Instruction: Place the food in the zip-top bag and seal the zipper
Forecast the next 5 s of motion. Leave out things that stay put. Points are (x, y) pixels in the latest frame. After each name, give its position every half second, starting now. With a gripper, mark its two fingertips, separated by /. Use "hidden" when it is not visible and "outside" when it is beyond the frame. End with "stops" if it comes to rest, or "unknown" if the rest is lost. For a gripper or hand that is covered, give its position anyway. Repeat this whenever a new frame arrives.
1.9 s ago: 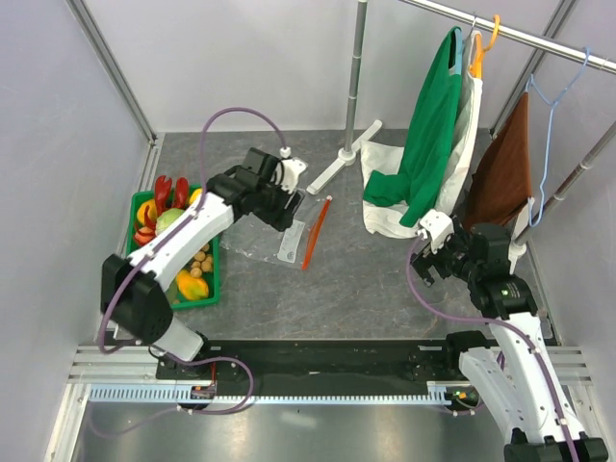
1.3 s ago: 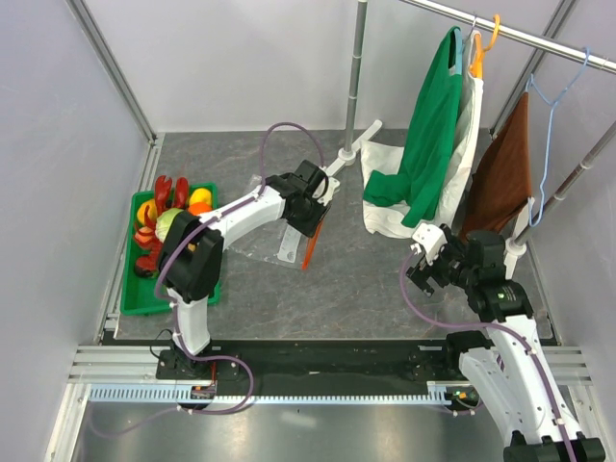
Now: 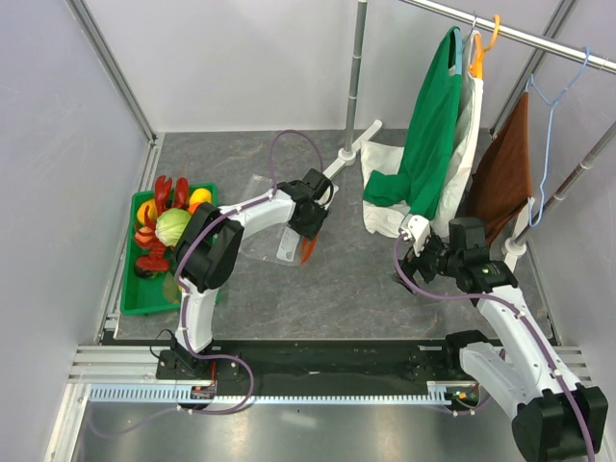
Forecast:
clear zip-top bag with orange zipper: (276, 220) (275, 219) (278, 215) (299, 201) (314, 196) (321, 194) (326, 204) (336, 232) (354, 224) (357, 244) (349, 250)
left gripper: (319, 228)/(314, 237) (313, 228)/(309, 233) (309, 222)/(306, 226) (314, 201)/(311, 204) (320, 193)/(318, 196) (320, 194)/(318, 197) (312, 205)/(309, 208) (299, 233)/(296, 236) (319, 242)/(316, 245) (315, 243)/(312, 245) (279, 237)/(269, 248)
right gripper: (397, 275)/(414, 293) (390, 269)/(409, 287) (379, 257)/(400, 275) (346, 221)/(368, 240) (328, 197)/(347, 213) (332, 188)/(342, 197) (344, 201)/(347, 204) (360, 230)/(363, 233) (356, 204)/(359, 207) (371, 226)/(375, 229) (347, 228)/(351, 230)

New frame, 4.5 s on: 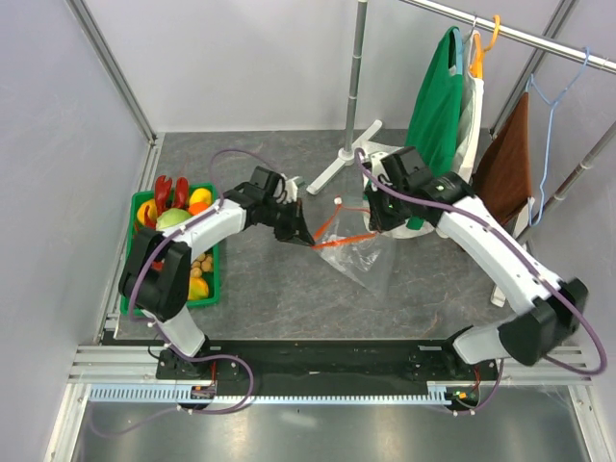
green cabbage: (175, 227) (175, 227) (175, 227) (175, 227) (175, 227) (175, 227) (174, 224) (178, 213) (194, 215) (255, 224) (308, 232)
left gripper: (315, 243)/(312, 245) (275, 235)/(264, 247) (231, 216)/(211, 238) (183, 209)/(165, 227) (183, 217)/(165, 234) (183, 216)/(165, 234) (183, 214)/(165, 232) (184, 203)/(168, 224) (194, 205)/(188, 221) (255, 214)/(248, 228) (308, 222)/(302, 234)
right gripper: (372, 229)/(376, 232) (346, 228)/(350, 230) (338, 228)/(341, 229) (337, 228)/(341, 229) (337, 226)/(341, 227) (336, 226)/(340, 227) stops

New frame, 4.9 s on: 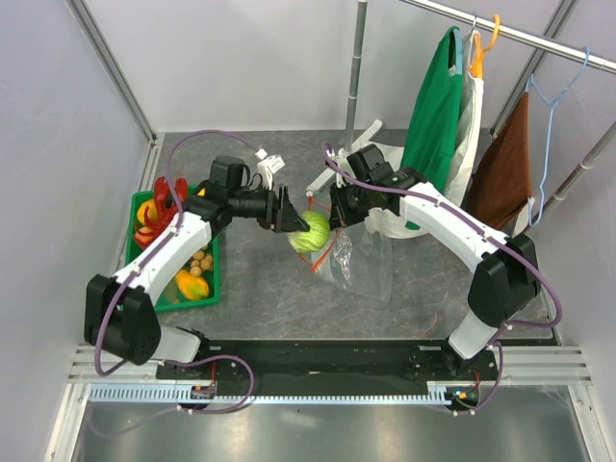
clear zip-top bag with orange zipper: (349, 250) (344, 246) (332, 235) (332, 236) (333, 238) (329, 233) (327, 226) stops
green cabbage: (309, 232) (314, 237) (334, 241) (351, 236) (351, 237) (346, 238) stops
orange fruit: hidden hidden hidden hidden (200, 216) (200, 216) (200, 216) (201, 216) (208, 213) (293, 204) (309, 214)
left gripper: (308, 221)/(301, 234) (307, 223)/(296, 235) (298, 230)/(281, 240) (267, 233)/(254, 244) (218, 200)/(202, 214) (212, 205)/(195, 218) (214, 206)/(195, 219) (214, 208)/(195, 220) (218, 204)/(202, 217) (288, 192)/(287, 216) (315, 203)/(300, 219)
right gripper: (332, 227)/(336, 228) (328, 225)/(332, 226) (323, 218)/(327, 220) (325, 215)/(329, 216) (328, 217)/(332, 218) (322, 215)/(326, 217) (317, 206)/(321, 207) (317, 206)/(321, 207) (317, 206)/(321, 207) (317, 203)/(321, 205) (319, 200)/(323, 202)

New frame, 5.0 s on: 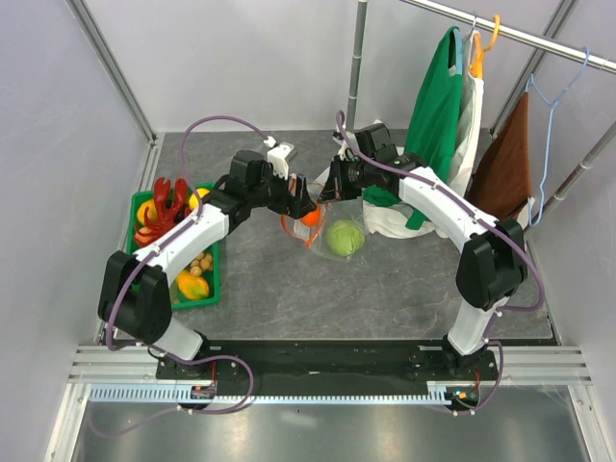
clear zip-top bag with orange zipper: (327, 224) (328, 219) (329, 218) (332, 215) (306, 196) (311, 215) (309, 204) stops
green cabbage: (345, 238) (346, 238) (347, 237) (350, 234) (290, 226) (304, 245) (304, 234) (310, 231) (315, 226) (320, 221) (320, 221)
orange fruit: (309, 214) (319, 233) (319, 232) (328, 232) (305, 225) (324, 234) (323, 216) (315, 203) (313, 198) stops
left gripper: (316, 203)/(301, 218) (287, 213)/(268, 229) (296, 225)/(289, 232) (299, 229)/(297, 232) (297, 203)/(295, 206) (290, 208)/(288, 211) (281, 189)/(279, 192) (274, 193)/(271, 196) (241, 211)/(228, 220) (209, 229)/(188, 241) (209, 221)/(189, 233)
right gripper: (319, 200)/(322, 202) (325, 194)/(329, 196) (325, 194)/(329, 195) (328, 193)/(332, 195) (337, 185)/(340, 188) (333, 200)/(337, 202) (329, 182)/(333, 184) (328, 173)/(332, 175) (325, 183)/(328, 185) (321, 193)/(325, 194) (321, 193)/(325, 194)

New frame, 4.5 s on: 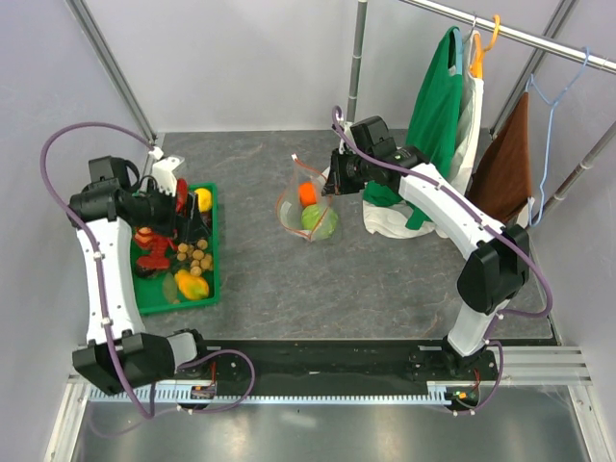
left gripper: (209, 229)/(188, 242) (209, 222)/(189, 233) (209, 214)/(189, 225) (210, 207)/(190, 216) (210, 200)/(191, 208) (209, 197)/(192, 205) (209, 196)/(192, 205) (209, 198)/(192, 204) (207, 196)/(190, 200) stops

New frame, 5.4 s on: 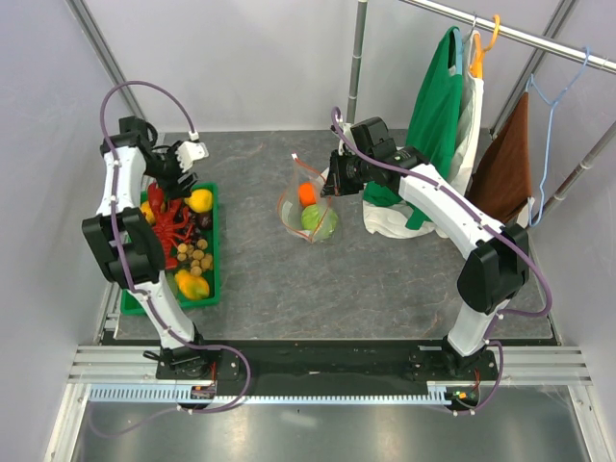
yellow lemon: (199, 200) (200, 200) (200, 201) (200, 202) (200, 201) (202, 190) (239, 168) (301, 191) (304, 215) (305, 220) (305, 222)
left gripper: (195, 182)/(178, 199) (201, 192)/(191, 206) (206, 194)/(199, 208) (208, 195)/(203, 211) (208, 195)/(204, 210) (210, 178)/(204, 200) (236, 151)/(240, 185) (297, 173)/(301, 205) (286, 168)/(297, 196) (217, 216)/(206, 236) (206, 252)/(195, 275)

